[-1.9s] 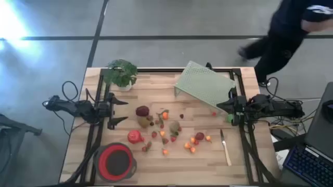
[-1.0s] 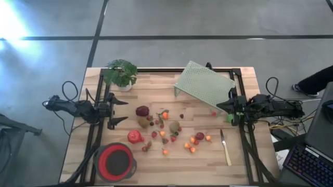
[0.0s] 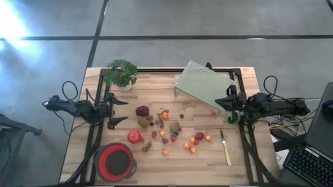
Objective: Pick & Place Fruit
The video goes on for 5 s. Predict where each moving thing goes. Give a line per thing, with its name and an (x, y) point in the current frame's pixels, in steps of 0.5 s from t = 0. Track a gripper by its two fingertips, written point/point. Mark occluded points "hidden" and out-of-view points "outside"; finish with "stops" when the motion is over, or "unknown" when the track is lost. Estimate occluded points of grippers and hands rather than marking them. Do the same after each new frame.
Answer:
robot's left gripper: (129, 104)/(129, 118) (129, 104)/(129, 118) (130, 105)/(128, 114) (130, 109)/(128, 118) (128, 108)/(124, 120) (121, 116)/(123, 128) (110, 136)/(114, 147) (112, 134)/(114, 146) (114, 136)/(115, 147) (113, 139)/(114, 145) (110, 145)/(110, 146)
robot's right gripper: (215, 101)/(215, 101) (208, 104)/(208, 104) (204, 107)/(204, 107) stops

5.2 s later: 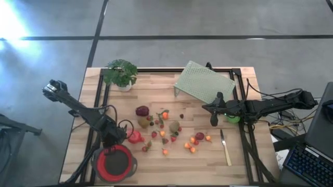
red and gray colander: (114, 163) (122, 159) (140, 144) (144, 140) (147, 136) (151, 134) (155, 132) (158, 131) stops
robot's left gripper: (110, 146)/(110, 147) (113, 144)/(113, 145) (127, 134)/(127, 135) (133, 128)/(134, 128) (134, 128)/(135, 128) (135, 128)/(135, 128) (139, 128)/(140, 128) (143, 126)/(143, 126) stops
robot's right gripper: (202, 106)/(202, 106) (201, 108)/(201, 108) (200, 115)/(200, 115) (199, 121)/(199, 121) (192, 118)/(192, 118) (194, 117)/(194, 115) (193, 119)/(191, 115) (186, 120)/(184, 118) (178, 123)/(177, 121) stops

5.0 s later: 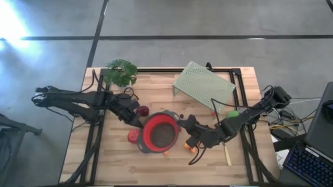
red and gray colander: (159, 132) (173, 109) (187, 89) (197, 79) (198, 74) (194, 73) stops
robot's left gripper: (142, 127)/(143, 128) (141, 127)/(144, 129) (144, 118)/(147, 123) (146, 105)/(150, 111) stops
robot's right gripper: (178, 121)/(178, 121) (187, 112)/(187, 112) (212, 88)/(212, 88) (216, 84)/(216, 84) (215, 77)/(215, 77) (210, 77)/(210, 77) (207, 81)/(208, 78) (209, 90)/(210, 85) (206, 116)/(207, 110) (213, 133)/(212, 129) (222, 132)/(222, 131)

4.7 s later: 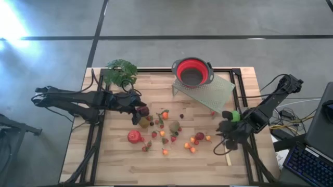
robot's right gripper: (217, 135)/(216, 132) (228, 130)/(228, 130) (236, 126)/(236, 123) (229, 129)/(231, 122) (214, 120)/(216, 118) (213, 114)/(213, 114) (218, 110)/(218, 110) (220, 102)/(220, 102) (221, 102)/(221, 102) (215, 114)/(215, 114) (212, 115)/(212, 115)

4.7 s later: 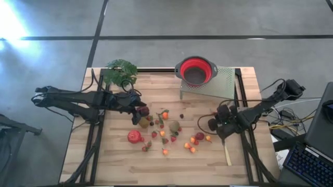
small red strawberry: (214, 114) hidden hidden hidden hidden hidden hidden hidden (194, 98) (192, 85) (190, 70)
robot's right gripper: (213, 114)/(213, 114) (213, 115)/(213, 115) (213, 115)/(215, 114) (211, 116)/(217, 113) (210, 115)/(215, 112) (209, 115)/(213, 113) (209, 115)/(211, 114) (200, 120)/(202, 118) (193, 108)/(195, 105) (192, 84)/(194, 82) (190, 72)/(192, 69)

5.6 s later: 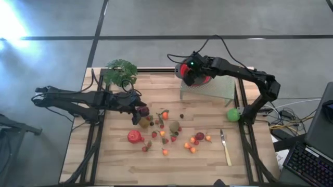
green mango: (233, 115) (233, 115) (233, 115) (233, 115) hidden hidden hidden hidden (222, 113) hidden (201, 125)
robot's right gripper: (191, 72)/(193, 70) (191, 73)/(194, 71) (192, 71)/(196, 67) (205, 74)/(209, 70) (220, 100)/(223, 97) (233, 114)/(233, 114) (238, 113)/(238, 113) (231, 121)/(231, 121) (225, 111)/(225, 111) (227, 114)/(227, 114) (219, 114)/(219, 114)

